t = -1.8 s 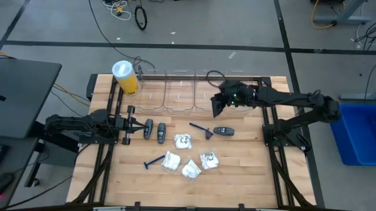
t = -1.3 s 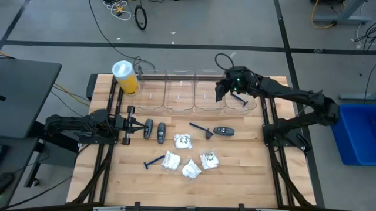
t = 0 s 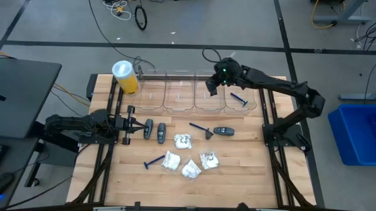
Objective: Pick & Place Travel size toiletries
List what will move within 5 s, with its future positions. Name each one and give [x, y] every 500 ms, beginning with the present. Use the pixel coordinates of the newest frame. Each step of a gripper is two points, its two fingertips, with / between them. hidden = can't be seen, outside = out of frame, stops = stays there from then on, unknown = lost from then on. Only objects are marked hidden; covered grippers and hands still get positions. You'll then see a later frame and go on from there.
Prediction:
dark blue toiletry tube: [213, 90] [212, 95] [213, 98] [210, 99] stops
robot's right gripper: [210, 78]/[214, 76] [208, 86]/[212, 83] [208, 90]/[212, 88] [208, 92]/[213, 89] [207, 93]/[213, 88] [207, 90]/[213, 86] [206, 93]/[210, 89] [205, 100]/[207, 97] [205, 115]/[206, 112] [210, 122]/[211, 119] [213, 126]/[213, 123]

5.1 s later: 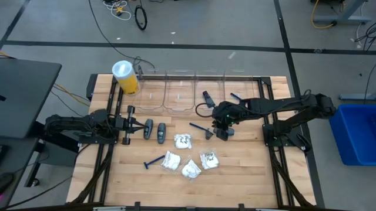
robot's right gripper: [213, 126]/[213, 123] [212, 134]/[213, 130] [210, 134]/[212, 128] [209, 135]/[212, 128] [209, 136]/[213, 128] [209, 134]/[212, 128] [210, 134]/[212, 130] stops

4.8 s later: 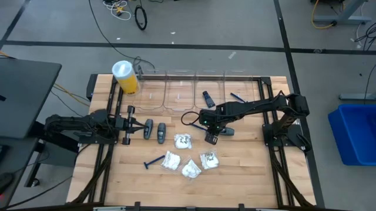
small black toiletry tube: [209, 135] [208, 134] [208, 128] [208, 121] [210, 116] [211, 107] [212, 97] [210, 97] [207, 97] [207, 97] [206, 104]
robot's right gripper: [211, 133]/[211, 132] [210, 132]/[210, 131] [209, 127]/[210, 126] [211, 118]/[211, 117] [212, 113]/[212, 113] [213, 101]/[213, 101] [216, 92]/[217, 92] [215, 89]/[216, 89] [208, 92]/[209, 92] [208, 93]/[209, 93] [207, 95]/[209, 93]

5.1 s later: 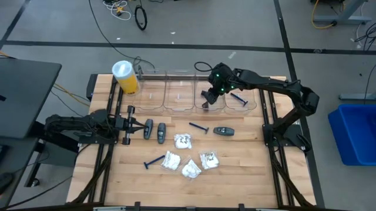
robot's right gripper: [207, 95]/[209, 93] [207, 95]/[209, 93] [209, 94]/[211, 91] [210, 104]/[212, 101] [213, 119]/[213, 115] [218, 131]/[218, 127] [220, 138]/[219, 131] [217, 139]/[215, 130] [220, 139]/[219, 128] [216, 139]/[215, 128] [206, 138]/[207, 127]

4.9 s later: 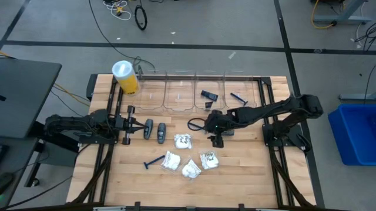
robot's right gripper: [208, 138]/[208, 128] [202, 136]/[203, 127] [200, 132]/[202, 124] [199, 132]/[201, 124] [199, 131]/[201, 124] [200, 131]/[202, 124] [199, 136]/[201, 127] [193, 144]/[193, 135] [185, 141]/[184, 130] [185, 140]/[184, 130] [189, 139]/[190, 131]

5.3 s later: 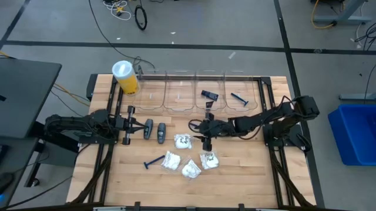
robot's right gripper: [194, 137]/[195, 129] [199, 141]/[201, 130] [200, 137]/[203, 127] [199, 134]/[203, 126] [200, 135]/[204, 127] [199, 132]/[203, 126] [200, 133]/[204, 126] [200, 133]/[203, 128] [201, 134]/[203, 130] stops

